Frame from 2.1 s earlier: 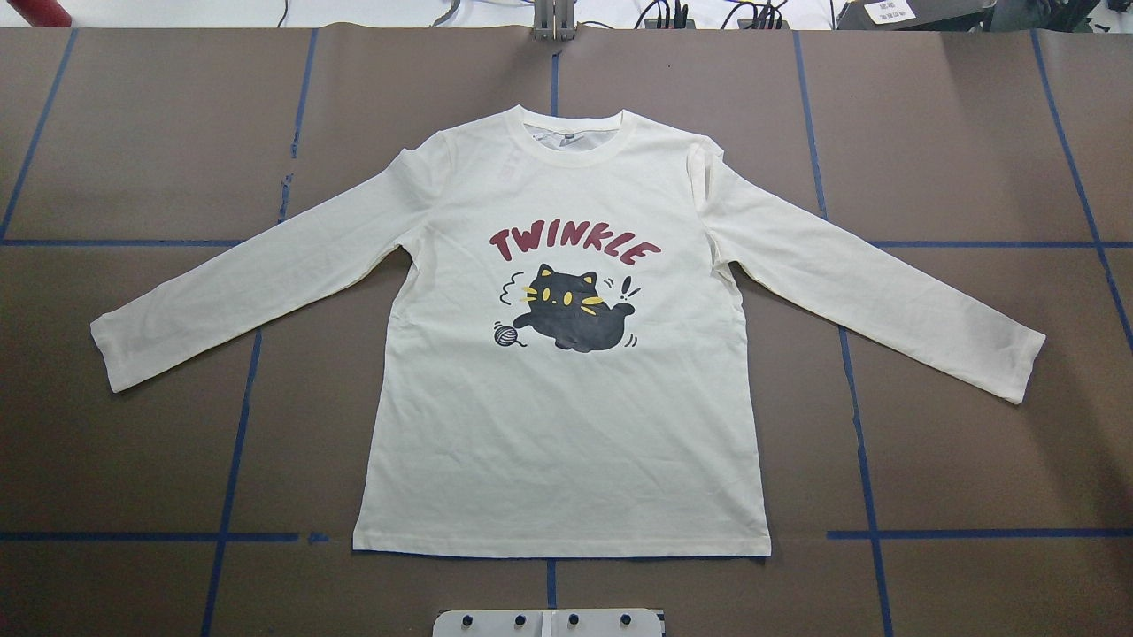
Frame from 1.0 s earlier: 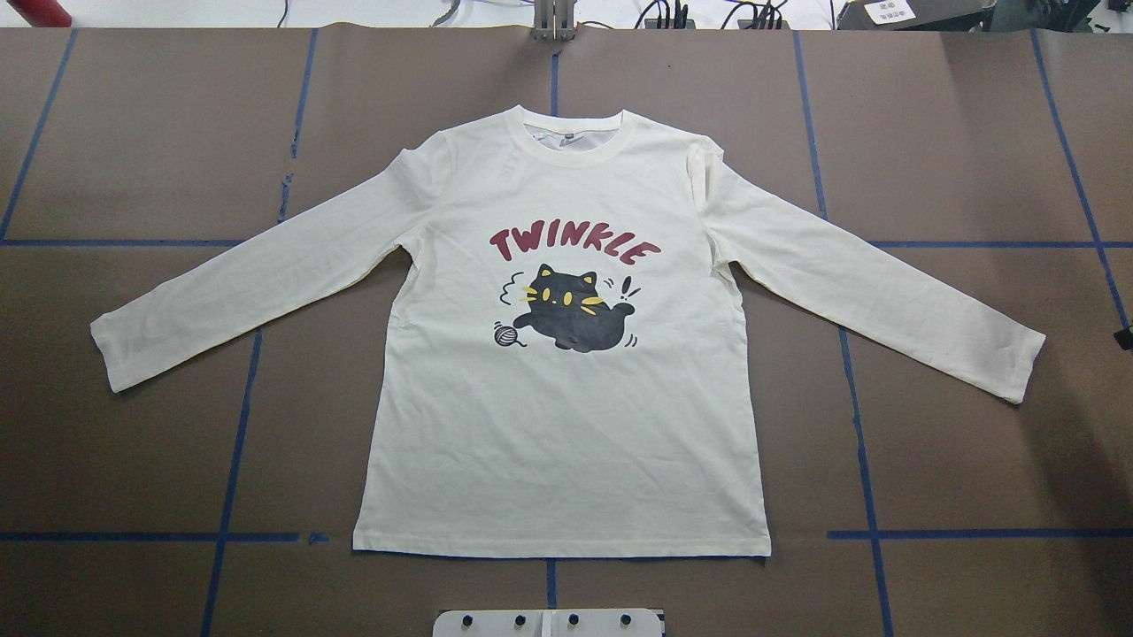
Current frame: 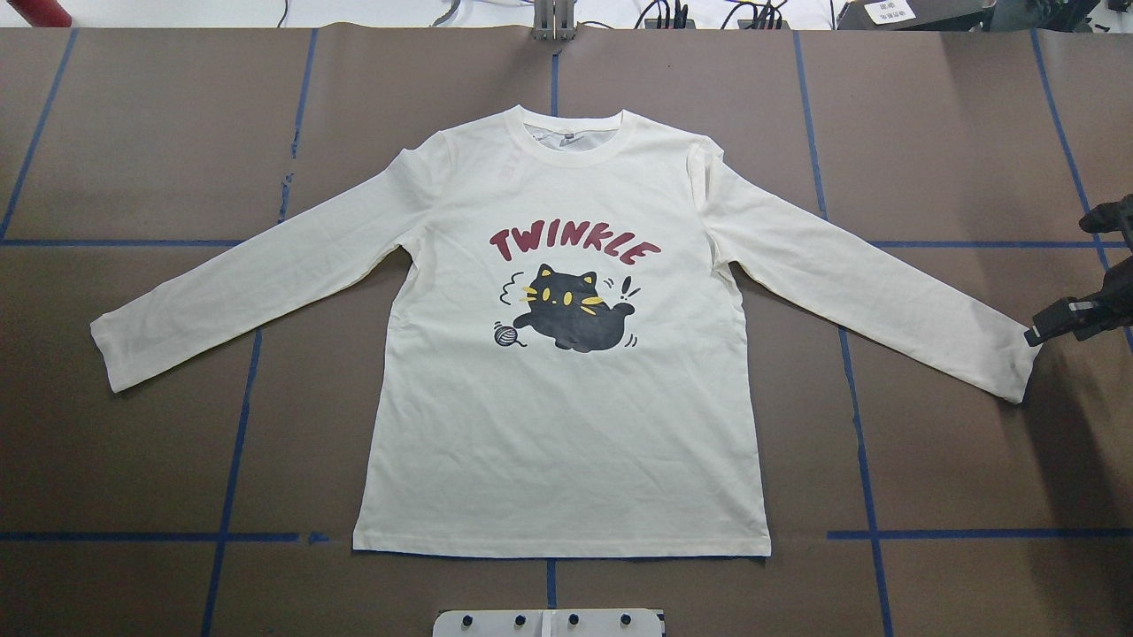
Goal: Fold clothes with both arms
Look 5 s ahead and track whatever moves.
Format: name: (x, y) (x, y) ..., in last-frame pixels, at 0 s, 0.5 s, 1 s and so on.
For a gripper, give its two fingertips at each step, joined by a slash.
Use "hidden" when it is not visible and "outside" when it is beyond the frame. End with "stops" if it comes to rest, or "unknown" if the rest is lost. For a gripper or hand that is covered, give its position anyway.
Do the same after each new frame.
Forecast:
white long-sleeved shirt: (566, 331) (566, 331) (566, 331) (561, 330) (543, 330) (520, 331) stops
robot's left gripper: outside outside outside outside outside outside outside outside outside/(48, 280) (83, 320)/(137, 325) (96, 324)/(130, 327)
robot's right gripper: (1028, 342)/(1074, 336) (1023, 346)/(1066, 343) (1020, 340)/(1033, 340) (982, 320)/(983, 320) (746, 279)/(748, 279) (483, 216)/(485, 217) (372, 245)/(374, 245) (333, 249)/(373, 260) (406, 235)/(477, 262) (549, 243)/(616, 272) (565, 245)/(631, 275)

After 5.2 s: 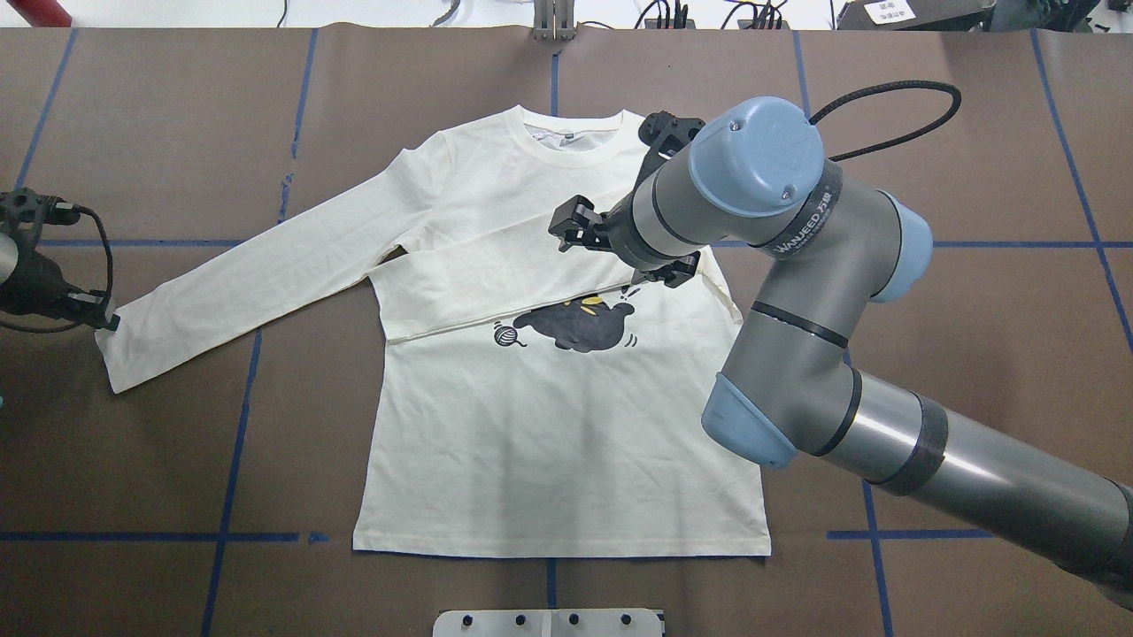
white long-sleeved shirt: (515, 336) (517, 336) (530, 335) (541, 337) (552, 340) (562, 343) stops
robot's left gripper: (105, 325)/(119, 326) (119, 319)/(120, 319) (185, 286)/(185, 286) (429, 244)/(429, 244) (680, 261)/(681, 261) (738, 295)/(749, 291) (605, 247)/(651, 228) (428, 263)/(474, 254) (401, 272)/(449, 264) stops
robot's right gripper: (566, 246)/(632, 275) (567, 244)/(632, 274) (608, 254)/(675, 285) (753, 245)/(819, 276) (943, 226)/(1011, 248) (975, 228)/(1044, 248) (880, 280)/(946, 301) (747, 404)/(807, 433) (726, 503)/(778, 534) (737, 527)/(782, 557) (749, 539)/(777, 558)

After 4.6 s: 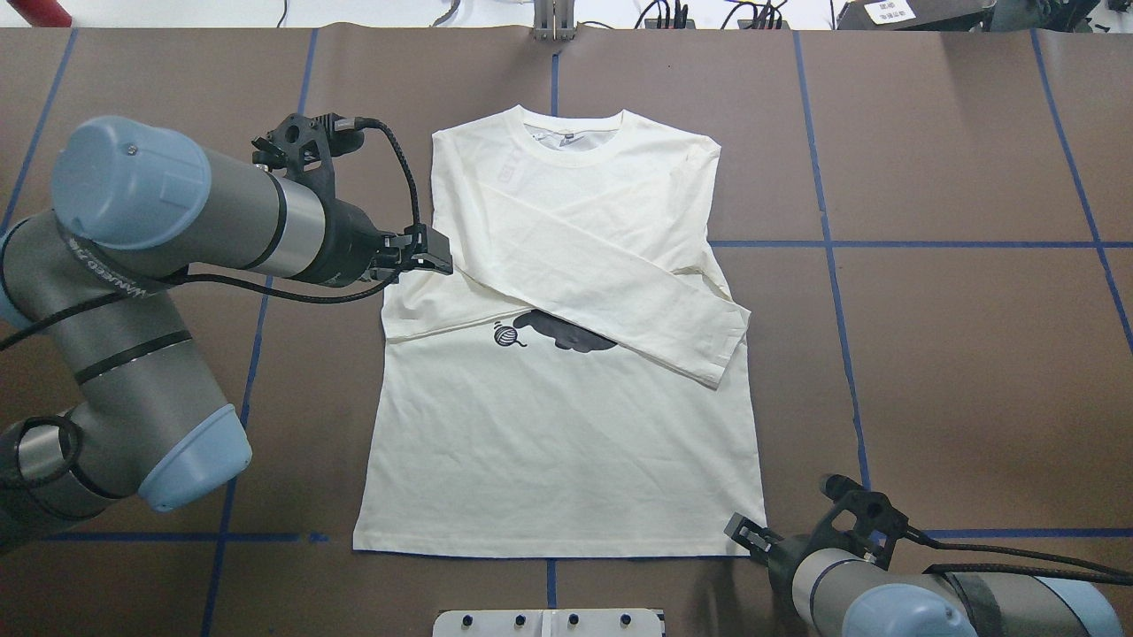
white long-sleeved shirt: (565, 343) (565, 343) (565, 343) (565, 343) (565, 343) (565, 343) (565, 343) (565, 343) (565, 343) (565, 343) (564, 367)
robot's left gripper: (400, 273)/(450, 264) (400, 274)/(450, 265) (397, 277)/(447, 265) (388, 331)/(437, 311) (374, 485)/(422, 462) (346, 525)/(394, 503) (342, 533)/(386, 513) (347, 540)/(382, 525) (350, 544)/(376, 533) (361, 541)/(362, 540) (363, 564)/(364, 564)
robot's right gripper: (738, 528)/(782, 557) (749, 540)/(777, 558) (758, 551)/(762, 553) (756, 555)/(756, 555) (753, 558)/(754, 558) (753, 551)/(753, 552) (752, 550)/(753, 550) (750, 549)/(750, 549) (749, 548)/(750, 548) (751, 547)/(751, 547) (765, 564)/(766, 564)

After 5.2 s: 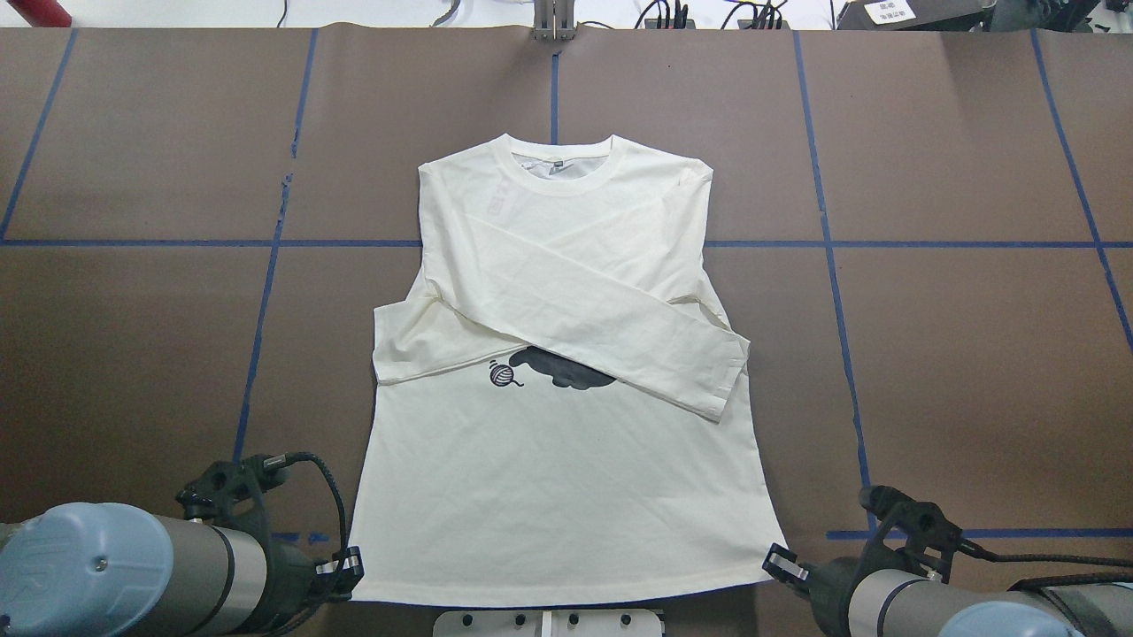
white long-sleeved shirt: (563, 386) (561, 354) (560, 297) (558, 266) (555, 255) (554, 246) stops
robot's left gripper: (349, 586)/(350, 586) (372, 491)/(373, 491) (374, 283)/(375, 283) (375, 199)/(376, 198) (380, 184)/(381, 184) (377, 180)/(378, 180) (368, 167)/(374, 165) (326, 139)/(374, 123) (321, 141)/(377, 122) stops
robot's right gripper: (780, 570)/(780, 571) (754, 480)/(755, 481) (717, 320)/(717, 321) (722, 222)/(722, 222) (707, 185)/(707, 185) (713, 175)/(713, 175) (708, 174)/(711, 176) (680, 186)/(717, 207) (722, 273)/(774, 309) (731, 296)/(767, 328) (717, 297)/(748, 327)

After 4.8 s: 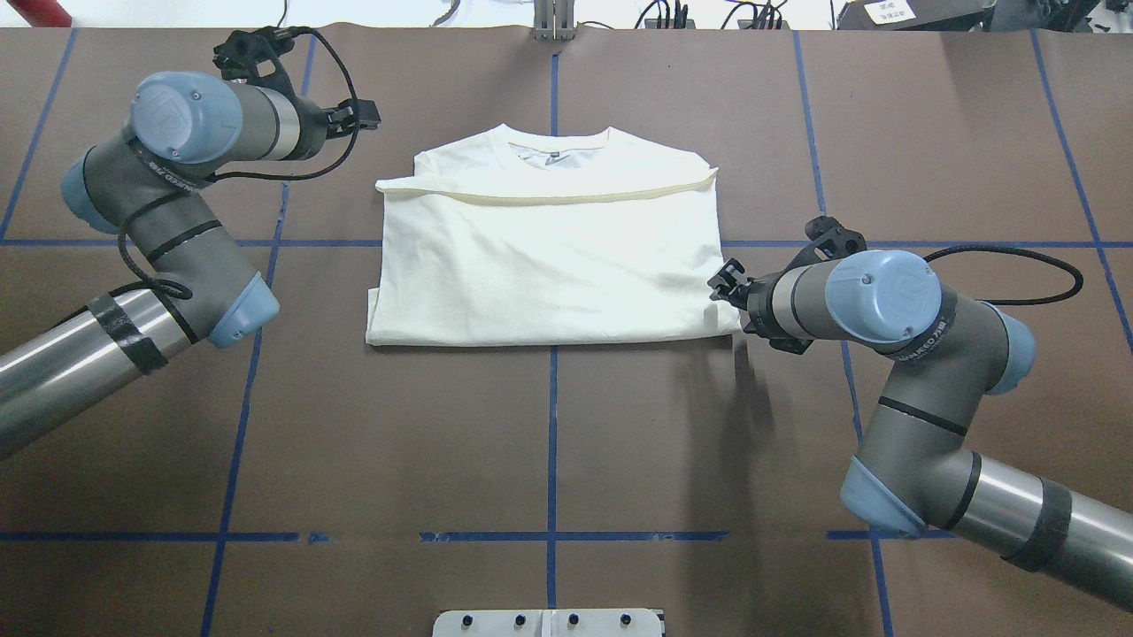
white long-sleeved shirt: (554, 242) (554, 242) (553, 243) (559, 261) (602, 339) (655, 448) (655, 448) (655, 448) (656, 448) (657, 448) (618, 408)
robot's left gripper: (317, 143)/(373, 124) (317, 143)/(372, 124) (318, 142)/(373, 123) (321, 141)/(376, 122) (358, 192)/(413, 169) (409, 310)/(460, 277) (426, 407)/(478, 374) (437, 421)/(482, 394) (439, 418)/(476, 396) (446, 408)/(461, 399) (434, 341)/(436, 340)
robot's right gripper: (717, 295)/(748, 325) (719, 300)/(750, 330) (718, 314)/(737, 333) (718, 336)/(720, 339) (731, 469)/(734, 472) outside (738, 551)/(802, 604) (734, 470)/(792, 523) (730, 453)/(786, 506) (710, 436)/(764, 489) (712, 413)/(765, 467)

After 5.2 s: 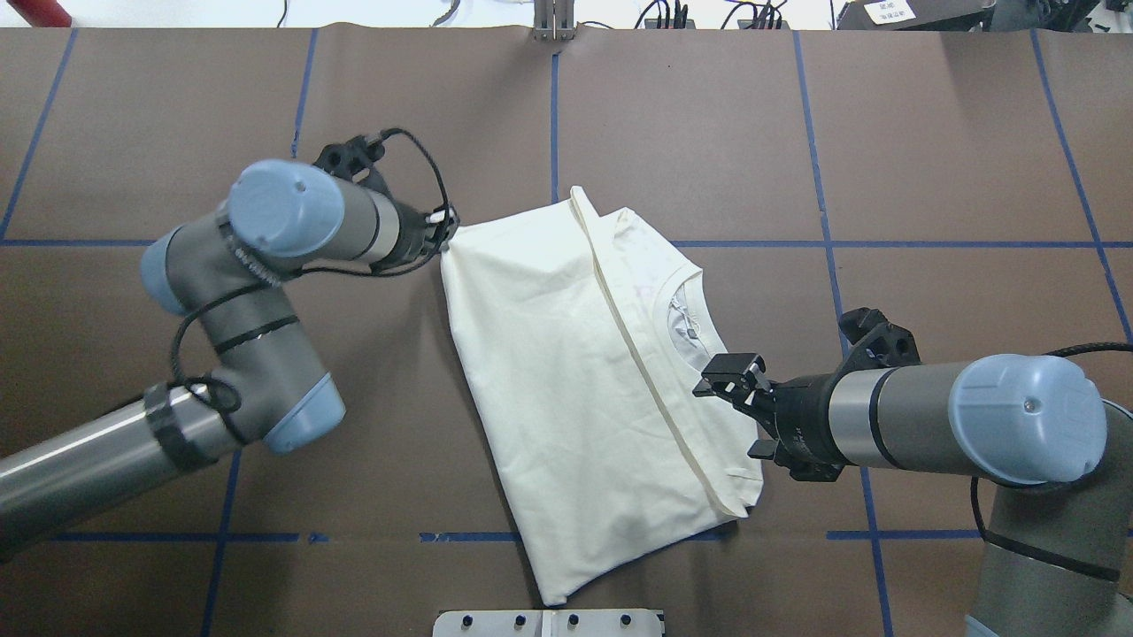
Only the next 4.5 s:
white long-sleeved shirt: (597, 386) (553, 314) stops
robot's left gripper: (442, 253)/(443, 252) (457, 130)/(461, 128) (408, 172)/(438, 153) (401, 183)/(432, 163) (401, 187)/(432, 167) (401, 189)/(433, 169) (401, 189)/(433, 169) (401, 189)/(433, 169) (396, 191)/(428, 171) (390, 194)/(422, 174)
robot's right gripper: (699, 391)/(750, 447) (643, 351)/(690, 407) (593, 359)/(649, 400) (579, 399)/(646, 406) (600, 425)/(666, 417) (609, 431)/(675, 422) (681, 423)/(749, 409) (669, 410)/(739, 398) (620, 355)/(686, 346) (644, 301)/(706, 289)

